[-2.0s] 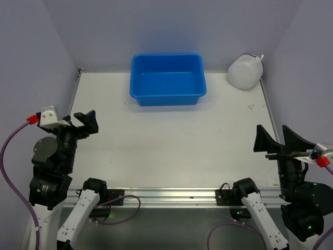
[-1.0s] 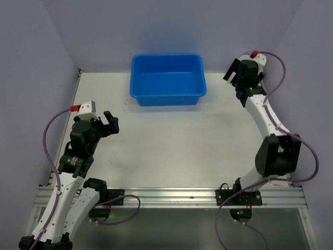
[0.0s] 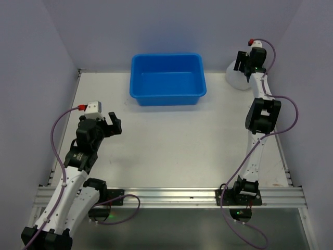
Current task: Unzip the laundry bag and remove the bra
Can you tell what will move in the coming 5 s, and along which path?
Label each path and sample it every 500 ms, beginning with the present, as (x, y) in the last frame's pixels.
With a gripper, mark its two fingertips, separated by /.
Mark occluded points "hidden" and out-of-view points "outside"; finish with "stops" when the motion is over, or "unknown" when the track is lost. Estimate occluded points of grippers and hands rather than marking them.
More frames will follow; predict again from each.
white mesh laundry bag: (242, 73) (240, 80) (224, 98) (207, 126) (178, 143) (178, 143) (178, 144) (177, 143) (176, 143) (176, 142) (168, 138)
robot's left gripper: (101, 122)/(120, 120) (100, 121)/(119, 119) (102, 121)/(121, 120) (104, 121)/(123, 121) (101, 121)/(119, 120) (105, 123)/(122, 121) (124, 128)/(138, 127) (148, 134)/(161, 135) (159, 138)/(169, 137) (165, 138)/(165, 138) (159, 137)/(159, 137)
robot's right gripper: (236, 66)/(248, 67) (237, 73)/(238, 73) (216, 88)/(216, 88) (192, 128)/(192, 128) (163, 152)/(168, 147) (149, 153)/(159, 143) (176, 144)/(187, 140) (185, 144)/(195, 142) (184, 142)/(194, 139) (183, 142)/(192, 139) (167, 146)/(176, 141)

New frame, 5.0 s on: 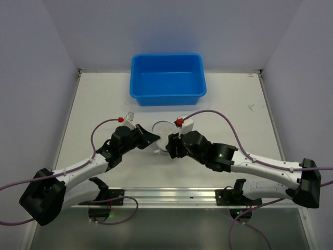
white mesh laundry bag: (168, 137) (163, 136) (162, 135) (162, 135) (161, 135) (161, 135) (161, 135) (161, 135) (160, 134) (164, 136) (171, 134)
robot's left gripper: (159, 137)/(159, 137) (155, 135)/(155, 135) (155, 135)/(155, 135) (154, 135)/(154, 135) (152, 137)/(152, 137) (154, 136)/(154, 136) (155, 134)/(155, 134) (155, 132)/(155, 132) (155, 132)/(155, 132) (155, 131)/(155, 131) (153, 122)/(163, 119)
robot's right gripper: (167, 146)/(176, 141) (158, 153)/(164, 151) (154, 149)/(159, 148) (160, 146)/(160, 146) (182, 138)/(182, 138) (171, 149)/(178, 146) (159, 156)/(167, 151) (160, 149)/(166, 146) (163, 145)/(164, 145) (180, 139)/(180, 139) (165, 150)/(165, 150)

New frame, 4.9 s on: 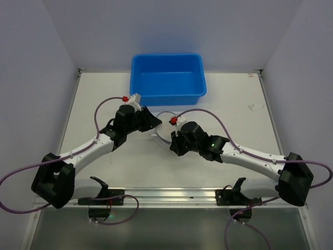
white mesh laundry bag: (171, 131) (171, 143) (170, 140) (170, 138) (169, 135) (165, 134) (164, 135) (164, 134) (164, 131) (161, 130) (159, 131)
robot's left gripper: (156, 123)/(161, 121) (138, 129)/(150, 122) (154, 137)/(158, 135) (156, 133)/(156, 133) (157, 122)/(159, 122) (141, 123)/(151, 117) (145, 140)/(153, 134) (153, 134)/(153, 134) (155, 124)/(156, 124) (140, 126)/(149, 120) (146, 131)/(151, 127)
robot's right gripper: (170, 148)/(170, 148) (153, 148)/(153, 148) (152, 147)/(152, 147) (171, 149)/(171, 149) (179, 146)/(179, 146) (153, 139)/(153, 139) (149, 142)/(149, 142) (161, 145)/(161, 145) (175, 145)/(175, 145) (151, 143)/(151, 143) (150, 146)/(150, 146)

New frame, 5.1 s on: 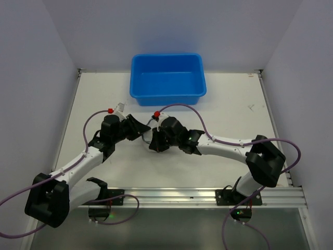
white mesh laundry bag: (159, 131) (158, 135) (160, 136) (159, 135) (161, 134) (175, 139) (174, 139) (173, 138) (173, 139) (172, 140) (172, 142)
robot's left gripper: (147, 130)/(150, 128) (148, 130)/(148, 130) (146, 133)/(146, 133) (142, 128)/(143, 128) (164, 126)/(165, 126) (188, 131)/(198, 137) (160, 113)/(175, 114) (144, 131)/(155, 131) (148, 138)/(148, 138) stops
robot's right gripper: (150, 146)/(150, 146) (163, 146)/(163, 146) (180, 142)/(180, 142) (171, 135)/(184, 129) (189, 125)/(206, 121) (203, 126)/(220, 126) (189, 128)/(206, 126) (163, 137)/(178, 135) (157, 139)/(170, 138) (154, 135)/(163, 135) (160, 137)/(160, 137)

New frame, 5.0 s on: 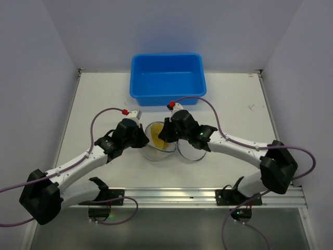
white mesh laundry bag: (172, 142) (172, 164) (173, 156) (174, 156) (174, 156) (174, 156) (174, 155) (174, 155) (172, 154) (171, 151) (172, 147)
yellow bra: (160, 137) (161, 124) (172, 68) (169, 65) (182, 82) (185, 85) stops
white bra: hidden (158, 155) (161, 149) (162, 149) (162, 149) (162, 149) (162, 149) (162, 149) (161, 148) (163, 149) (166, 134)
robot's right gripper: (159, 136)/(160, 136) (169, 114)/(170, 114) (181, 56)/(181, 56) (176, 58)/(177, 58) (183, 77)/(193, 79) (180, 84)/(197, 84) (164, 147)/(179, 146) (158, 145)/(170, 144) (160, 145)/(163, 145) (163, 143)/(163, 143) (172, 135)/(172, 135)

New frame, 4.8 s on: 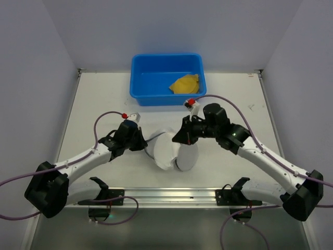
white mesh laundry bag: (171, 149) (172, 145) (173, 143) (173, 143) (173, 143) (173, 143) (173, 143) (173, 142) (172, 140) (170, 138) (168, 141)
white bra: (166, 151) (165, 111) (163, 78) (154, 78) (157, 82) stops
robot's left gripper: (146, 144)/(146, 144) (147, 144)/(147, 144) (147, 148)/(147, 148) (148, 148)/(148, 148) (148, 149)/(148, 149) (147, 148)/(147, 148) (147, 147)/(147, 147) (146, 147)/(146, 147) (156, 146)/(156, 146) (169, 144)/(169, 144) (164, 150)/(164, 150)
robot's right gripper: (172, 140)/(173, 140) (174, 123)/(174, 123) (177, 66)/(177, 66) (161, 68)/(161, 68) (167, 68)/(182, 68) (196, 111)/(212, 115) (200, 144)/(210, 149) (202, 148)/(202, 148) (211, 127)/(212, 127) (188, 126)/(188, 126) (163, 139)/(163, 138)

